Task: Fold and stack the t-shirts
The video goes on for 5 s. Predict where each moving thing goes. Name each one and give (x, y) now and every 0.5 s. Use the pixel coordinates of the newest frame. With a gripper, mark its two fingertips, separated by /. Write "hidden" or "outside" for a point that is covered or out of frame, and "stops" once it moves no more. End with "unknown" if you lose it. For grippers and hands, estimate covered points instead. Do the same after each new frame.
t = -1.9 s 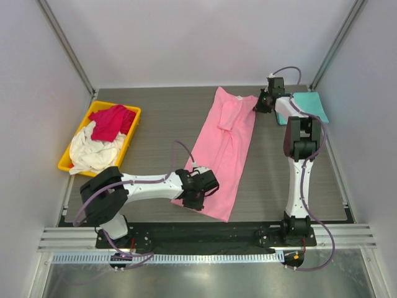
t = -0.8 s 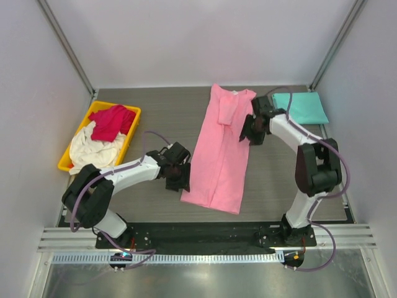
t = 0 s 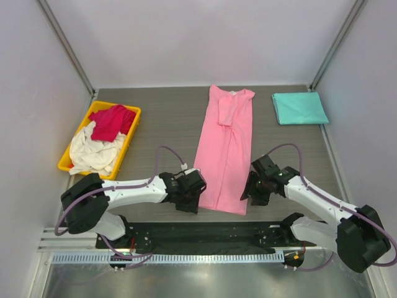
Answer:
pink t-shirt: (225, 151) (225, 151) (225, 151) (226, 146) (227, 140) (227, 132) (227, 128) stops
robot's left gripper: (189, 210)/(196, 211) (182, 200)/(191, 200) (191, 203)/(192, 203) (201, 209)/(201, 209) (205, 173)/(205, 173) (210, 146)/(210, 146) (209, 131)/(209, 131) (210, 124)/(210, 124) (200, 118)/(206, 116) (194, 144)/(200, 143) (204, 154)/(204, 154)
robot's right gripper: (241, 199)/(251, 203) (242, 205)/(249, 209) (245, 210)/(245, 210) (251, 203)/(251, 203) (243, 176)/(243, 176) (246, 146)/(246, 146) (248, 128)/(248, 128) (247, 124)/(247, 124) (247, 115)/(254, 116) (249, 142)/(257, 144) (253, 160)/(253, 160)

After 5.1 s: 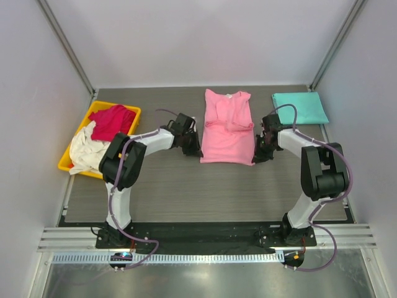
pink t-shirt: (228, 129) (223, 145) (225, 148) (225, 148) (225, 148) (225, 148) (225, 148) (225, 148) (225, 148) (225, 150) (229, 153)
robot's left gripper: (203, 156)/(203, 156) (189, 176)/(192, 176) (203, 149)/(207, 148) (203, 143)/(207, 142) (200, 138)/(205, 137) (201, 169)/(208, 169) (196, 190)/(201, 189) (192, 186)/(201, 184) (197, 186)/(202, 184) (195, 187)/(195, 187) (197, 195)/(203, 193)
robot's right gripper: (253, 162)/(253, 162) (254, 179)/(257, 181) (249, 152)/(253, 154) (245, 148)/(247, 148) (247, 144)/(251, 145) (251, 165)/(254, 166) (252, 184)/(255, 185) (254, 180)/(261, 182) (252, 180)/(258, 182) (258, 179)/(258, 179) (259, 183)/(259, 183)

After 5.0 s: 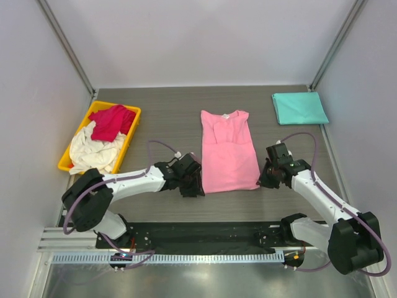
pink t-shirt: (229, 153) (228, 154) (227, 154) (226, 153) (225, 141) (223, 130) (223, 127) (224, 127) (225, 129) (225, 132) (225, 133)
robot's left gripper: (197, 195)/(204, 194) (201, 193)/(205, 192) (203, 192)/(203, 192) (204, 176)/(204, 176) (200, 130)/(200, 130) (195, 110)/(195, 110) (188, 108)/(191, 107) (203, 131)/(206, 131) (200, 141)/(203, 141) (203, 128)/(207, 127) (202, 149)/(205, 148)
robot's right gripper: (259, 184)/(259, 184) (259, 186)/(259, 186) (259, 184)/(259, 184) (260, 172)/(260, 172) (254, 129)/(254, 129) (243, 109)/(243, 109) (239, 104)/(247, 106) (243, 124)/(250, 125) (247, 142)/(249, 142) (249, 131)/(252, 132) (224, 134)/(224, 134)

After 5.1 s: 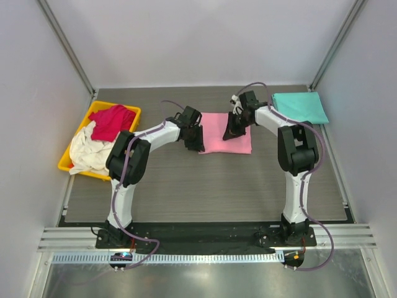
robot's left gripper: (201, 150)/(204, 150) (200, 138)/(204, 138) (202, 148)/(206, 148) (194, 142)/(199, 142) (190, 142)/(194, 142) (187, 141)/(192, 141) (183, 139)/(188, 139) (179, 156)/(185, 156) (178, 154)/(184, 154) stops
robot's right gripper: (224, 139)/(225, 139) (231, 133)/(233, 133) (244, 151)/(247, 152) (244, 123)/(254, 126) (245, 120)/(252, 123) (248, 117)/(254, 121) (242, 118)/(249, 121) (242, 120)/(246, 122) (243, 123)/(243, 123) (240, 120)/(240, 120) (243, 121)/(249, 121)

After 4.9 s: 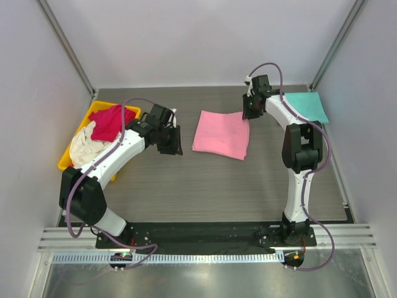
pink t-shirt: (221, 135) (221, 135) (221, 135) (221, 135) (225, 133) (244, 126) (267, 118) (283, 110) (295, 103) (297, 103) (298, 104)
robot's left gripper: (176, 153)/(182, 153) (185, 152)/(190, 151) (198, 152)/(202, 151) (193, 152)/(197, 151) (181, 139)/(187, 139) (173, 147)/(180, 147) (170, 146)/(177, 146) (170, 147)/(177, 147) (172, 148)/(180, 148) stops
robot's right gripper: (243, 119)/(246, 119) (243, 121)/(254, 123) (237, 124)/(248, 126) (239, 125)/(244, 126) (246, 124)/(246, 124) (263, 112)/(263, 112) (281, 98)/(282, 98) (295, 88)/(296, 88) (306, 80)/(306, 80) (308, 79)/(309, 78) (306, 83)/(323, 74)

